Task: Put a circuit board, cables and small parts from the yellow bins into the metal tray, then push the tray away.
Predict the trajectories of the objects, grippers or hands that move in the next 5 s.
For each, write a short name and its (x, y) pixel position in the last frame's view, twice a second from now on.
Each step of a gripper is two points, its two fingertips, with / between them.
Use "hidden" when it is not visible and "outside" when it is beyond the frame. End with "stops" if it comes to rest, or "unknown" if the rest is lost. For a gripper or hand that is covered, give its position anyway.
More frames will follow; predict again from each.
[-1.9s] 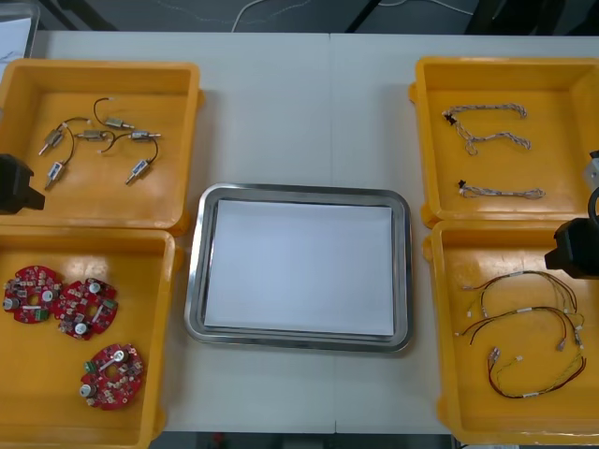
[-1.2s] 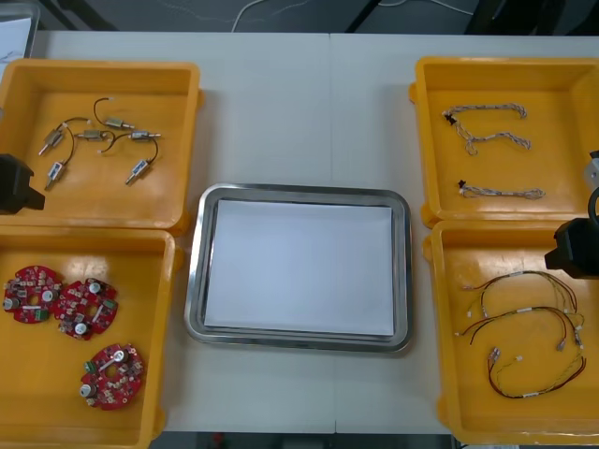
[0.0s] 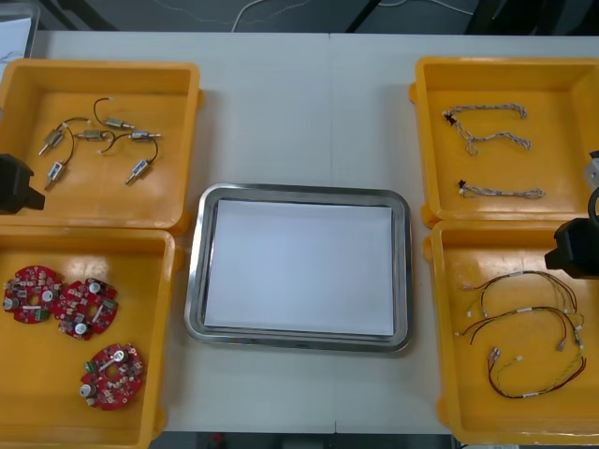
robot's left gripper: (41, 204)/(5, 206) (41, 204)/(5, 206) (41, 204)/(5, 206) (43, 210)/(7, 212) (9, 241)/outside (11, 305)/outside (36, 339)/outside (60, 342)/(25, 355) (70, 351)/(35, 364) (80, 355)/(48, 371) (93, 360)/(62, 377)
robot's right gripper: (549, 265)/(586, 266) (549, 265)/(586, 266) (549, 265)/(586, 266) (550, 254)/(588, 261) (566, 245)/(597, 271) (560, 261)/(577, 294) (545, 271)/(556, 303) (523, 279)/(532, 310) (514, 293)/(521, 323) (506, 297)/(513, 327) (511, 310)/(512, 314)

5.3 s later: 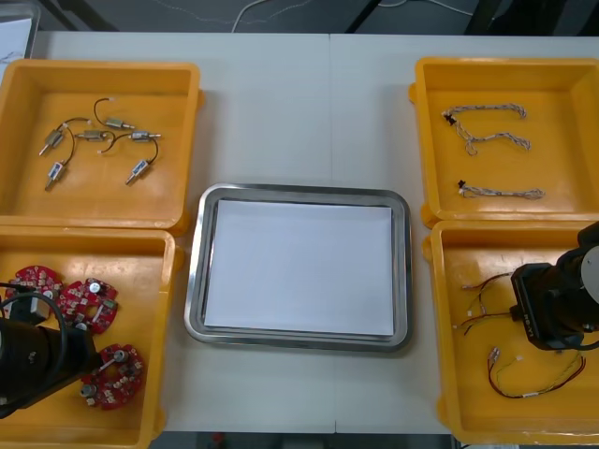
round red circuit board: (112, 376) (110, 377) (107, 381) (90, 369) (63, 345) (37, 324) (34, 289) (56, 258) (92, 255) (122, 244) (143, 221)
red, black and yellow cable: (523, 325) (529, 318) (548, 300) (559, 287) (562, 278) (556, 277) (549, 275) stops
robot's left gripper: (98, 363)/(68, 380) (96, 365)/(73, 378) (83, 372)/(82, 373) (79, 355)/(78, 356) (45, 325)/(43, 326) (16, 298)/(14, 299) (7, 261)/(5, 261) (34, 227)/(32, 227) (74, 228)/(72, 228) (125, 224)/(122, 224) (135, 196)/(133, 196)
robot's right gripper: (514, 316)/(514, 317) (532, 308)/(532, 308) (558, 294)/(558, 295) (569, 273)/(569, 273) (563, 269)/(564, 269) (552, 271)/(553, 271) (548, 276)/(548, 276) stops

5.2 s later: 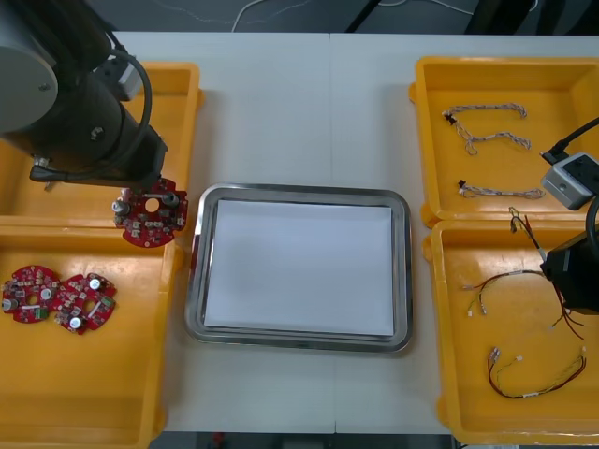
round red circuit board: (151, 212) (181, 242) (218, 250) (225, 265) (232, 280) (236, 288) stops
red, black and yellow cable: (548, 273) (548, 273) (548, 273) (548, 273) (548, 273) (548, 273) (548, 273) (548, 273) (548, 273) (530, 275) (477, 277)
robot's left gripper: (138, 182)/(136, 182) (171, 212)/(169, 212) (206, 221)/(204, 221) (211, 249)/(209, 249) (224, 256)/(222, 256) (226, 261)/(224, 261) (226, 267)/(225, 266) (239, 266)/(213, 265) (249, 263)/(218, 260) (226, 238)/(191, 238) (161, 194)/(124, 198)
robot's right gripper: (546, 272)/(546, 272) (546, 272)/(546, 272) (546, 272)/(546, 272) (546, 272)/(546, 272) (546, 272)/(546, 272) (546, 272)/(546, 272) (546, 272)/(546, 272) (546, 272)/(546, 272) (546, 272)/(546, 272) (525, 273)/(526, 272) (472, 283)/(473, 282)

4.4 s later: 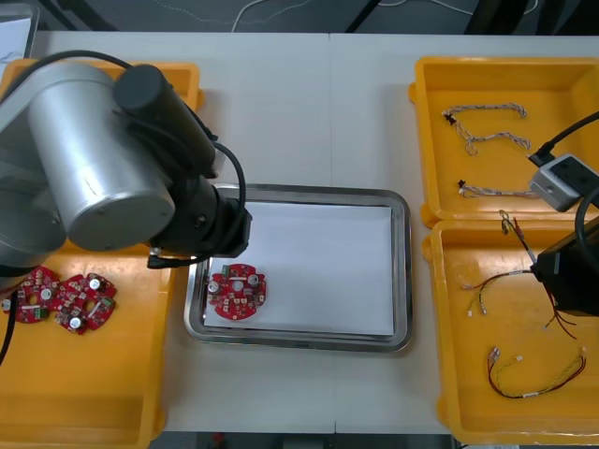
red, black and yellow cable: (540, 275) (488, 277) (432, 276) (381, 277) (360, 284) (346, 294) (332, 303) stops
robot's left gripper: (239, 246)/(206, 245) (172, 200)/(134, 204) (109, 178)/(71, 176) (86, 167)/(50, 170) (75, 173)/(41, 171) (62, 165)/(28, 167) (66, 158)/(33, 160) (69, 175)/(39, 172) (66, 166)/(38, 163) (74, 167)/(47, 159) (69, 173)/(43, 165)
robot's right gripper: (536, 274)/(536, 273) (483, 281)/(483, 280) (431, 283)/(431, 283) (382, 288)/(382, 287) (344, 297)/(344, 297) (338, 308)/(338, 308) (330, 310)/(331, 302) (328, 324)/(329, 291) (332, 305)/(337, 272) (379, 260)/(399, 231) (424, 229)/(458, 215)

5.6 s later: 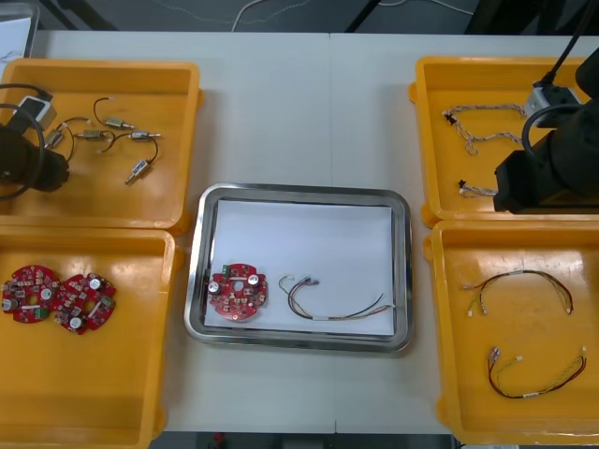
small silver solenoid with wire: (58, 167) (62, 168) (69, 170) (69, 177) (79, 186) (115, 198) hidden hidden hidden hidden hidden
grey twisted cable: (487, 138) (487, 138) (487, 138) (487, 138) (487, 138) (487, 138) (487, 138) (487, 138) (487, 138) (494, 145) (502, 152)
robot's left gripper: (65, 176)/(43, 169) (65, 173)/(57, 171) (75, 176)/(67, 172) (68, 188)/(58, 186) (83, 187)/(72, 185) (139, 215)/(127, 214) (188, 236)/(177, 237) (227, 242)/(217, 243) (242, 234)/(233, 234) (241, 226)/(232, 225) (239, 227)/(229, 226)
robot's right gripper: (499, 207)/(538, 208) (530, 201)/(569, 201) (532, 184)/(567, 181) (540, 163)/(572, 157) (522, 143)/(554, 137) (519, 130)/(546, 119) (506, 133)/(529, 121) (490, 140)/(511, 128) (498, 143)/(509, 136) (504, 146)/(504, 146) (524, 162)/(525, 162)

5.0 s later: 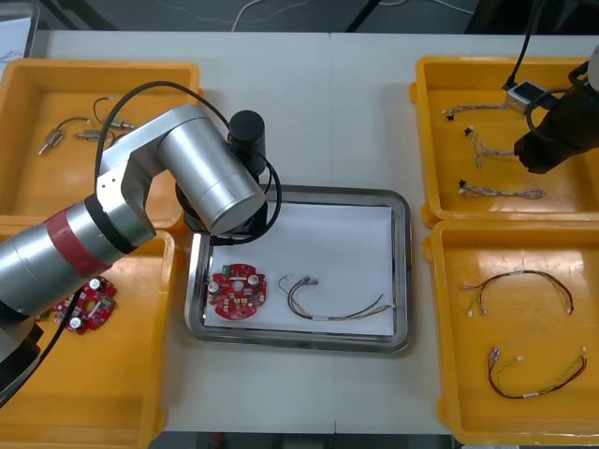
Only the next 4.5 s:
grey twisted cable: (502, 152) (506, 158) (506, 158) (506, 158) (506, 158) (509, 157) (517, 148) (536, 128) (526, 113) (440, 158)
robot's left gripper: (239, 227)/(229, 226) (253, 229)/(224, 227) (254, 219)/(222, 217) (209, 172)/(174, 175) (133, 170)/(99, 165) (116, 156)/(85, 145) (117, 149)/(87, 138) (129, 156)/(103, 144) (146, 169)/(121, 157) (151, 179)/(127, 167)
robot's right gripper: (524, 162)/(525, 162) (532, 166)/(547, 152) (527, 159)/(538, 142) (511, 164)/(518, 145) (506, 173)/(514, 154) (508, 164)/(509, 164) (510, 160)/(510, 159) (544, 137)/(545, 136) (533, 118)/(533, 117) (445, 162)/(445, 161)

